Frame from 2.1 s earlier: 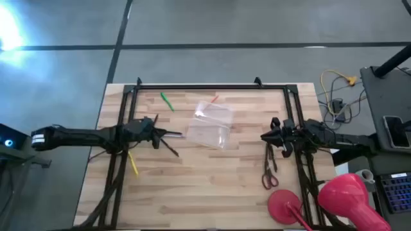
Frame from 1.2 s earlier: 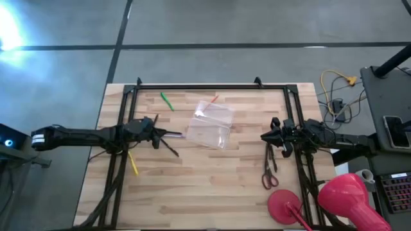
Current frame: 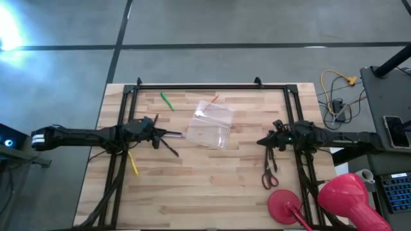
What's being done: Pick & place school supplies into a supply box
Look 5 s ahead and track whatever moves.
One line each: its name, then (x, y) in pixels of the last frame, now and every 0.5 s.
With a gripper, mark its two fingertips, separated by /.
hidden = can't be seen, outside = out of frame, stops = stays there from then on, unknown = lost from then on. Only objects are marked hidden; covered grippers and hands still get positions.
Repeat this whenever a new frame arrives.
clear plastic supply box: (210, 125) (210, 125) (210, 125) (210, 125) (210, 125) (210, 125) (210, 125) (209, 124) (207, 125) (205, 132) (203, 138)
orange pen: (210, 104) (210, 104) (210, 104) (210, 104) (210, 104) (210, 104) (210, 104) (207, 103) hidden (264, 133) (268, 134)
robot's left gripper: (166, 131)/(167, 132) (166, 131)/(167, 132) (166, 131)/(167, 132) (168, 122)/(169, 122) (171, 119)/(171, 119) (183, 122)/(183, 122) (189, 121)/(189, 121) (186, 123)/(186, 123) (196, 120)/(196, 120) (186, 127)/(186, 127) (176, 128)/(176, 128)
robot's right gripper: (257, 143)/(257, 143) (254, 123)/(255, 123) (250, 132)/(251, 133) (241, 131)/(244, 130) (232, 130)/(235, 130) (233, 129)/(237, 129) (231, 131)/(231, 131) (223, 125)/(224, 125) (207, 116)/(207, 115) (193, 128)/(193, 128) (191, 131)/(191, 131)

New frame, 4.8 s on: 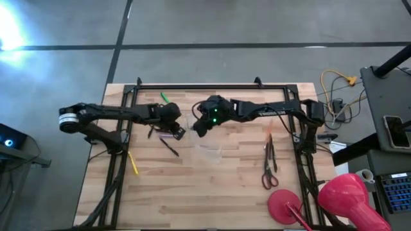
clear plastic supply box: (204, 138) (203, 139) (203, 139) (207, 139) (218, 142) (226, 146) (230, 149) stops
dark teal pen: (266, 155) (266, 155) (266, 155) (266, 155) (266, 155) (266, 155) hidden (266, 155) (266, 155) (263, 153) (258, 151)
robot's left gripper: (180, 128)/(180, 128) (174, 142)/(174, 142) (194, 157)/(194, 157) (208, 166)/(208, 166) (204, 167)/(204, 167) (196, 181)/(196, 181) (200, 178)/(200, 178) (201, 175)/(201, 175) stops
robot's right gripper: (191, 130)/(191, 130) (192, 131)/(192, 131) (201, 135)/(201, 135) (214, 138)/(214, 138) (214, 165)/(214, 165) (230, 152)/(230, 152) (265, 154)/(265, 154) (271, 175)/(275, 171) (269, 182)/(274, 178) (266, 179)/(271, 176) (266, 177)/(269, 175)

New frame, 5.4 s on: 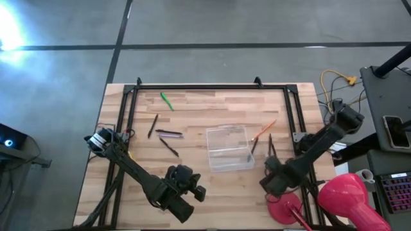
clear plastic supply box: (230, 149) (230, 149) (230, 149) (231, 152) (232, 155) (232, 156) (224, 153) (206, 148) (207, 146) stops
red-handled scissors: (270, 167) (258, 138) (241, 151) (237, 158) (234, 165) (233, 168) (227, 165) (212, 158) stops
robot's right gripper: (273, 177)/(275, 176) (259, 155)/(260, 154) (246, 158)/(246, 156) (249, 173)/(249, 170) (241, 172)/(240, 167) (258, 163)/(258, 158) (254, 172)/(254, 169) (231, 146)/(232, 143) (257, 137)/(259, 135) (266, 138)/(265, 135) (266, 139)/(263, 134)

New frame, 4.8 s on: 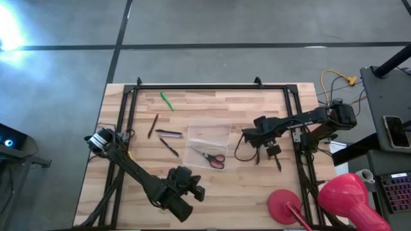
orange pen: hidden hidden hidden (265, 133) (258, 133) hidden hidden (207, 147) stops
robot's left gripper: (201, 176)/(201, 176) (200, 176)/(200, 176) (200, 176)/(200, 176) (200, 175)/(200, 175) (198, 173)/(199, 173) (190, 168)/(190, 168) (188, 168)/(188, 168) (187, 168)/(187, 168) (187, 168)/(187, 168) (187, 167)/(187, 167) (193, 147)/(194, 148)
robot's right gripper: (266, 140)/(265, 136) (263, 136)/(261, 131) (263, 137)/(262, 134) (261, 135)/(261, 135) (247, 137)/(247, 137) (221, 154)/(221, 154) (202, 158)/(202, 158) (202, 153)/(202, 153) (205, 149)/(206, 145) (219, 144)/(220, 136) (239, 143)/(242, 136)

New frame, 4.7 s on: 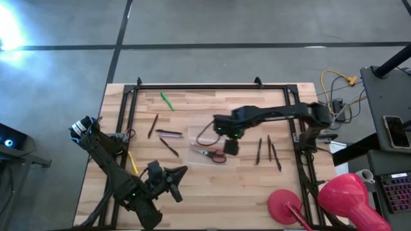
robot's left gripper: (187, 165)/(187, 166) (183, 128)/(183, 128) (166, 106)/(170, 106) (167, 97)/(171, 95) (170, 108)/(175, 107) (166, 111)/(170, 108) (169, 100)/(173, 96) (161, 97)/(164, 93) (162, 101)/(165, 97) (160, 107)/(163, 105) (164, 110)/(165, 110)
robot's right gripper: (229, 144)/(231, 136) (244, 142)/(248, 135) (240, 135)/(244, 129) (236, 128)/(242, 123) (235, 125)/(241, 120) (235, 122)/(241, 118) (237, 124)/(243, 120) stops

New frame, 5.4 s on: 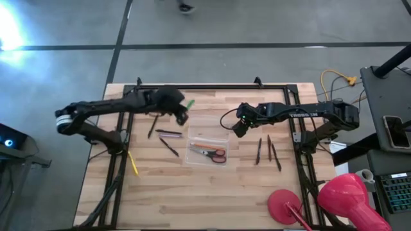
green utility knife: (187, 108) (200, 139) (209, 151) (210, 154) (207, 153) (205, 153) (205, 153) (205, 153) (205, 153) (205, 153) hidden
black pen: (276, 157) (276, 157) (276, 157) (276, 157) (276, 157) (276, 157) (276, 157) (263, 150) (222, 141) (204, 145) (203, 152)
dark brown pen: (270, 147) (270, 147) (270, 147) (270, 147) hidden (270, 147) (270, 147) (257, 146) stops
robot's left gripper: (187, 108)/(187, 109) (201, 138)/(201, 139) (210, 150)/(210, 151) (207, 149)/(207, 154) (205, 143)/(206, 149) (202, 141)/(202, 147) (194, 139)/(194, 145) (183, 139)/(184, 145) (175, 142)/(177, 147) (167, 146)/(168, 150) (164, 148)/(165, 153)
robot's right gripper: (239, 126)/(245, 121) (244, 123)/(251, 119) (257, 124)/(264, 119) (262, 144)/(268, 139) (272, 154)/(280, 151) (274, 161)/(282, 159) (277, 161)/(280, 160) (263, 153)/(263, 153) (225, 144)/(225, 144) (207, 151)/(207, 150) (209, 154)/(212, 147)

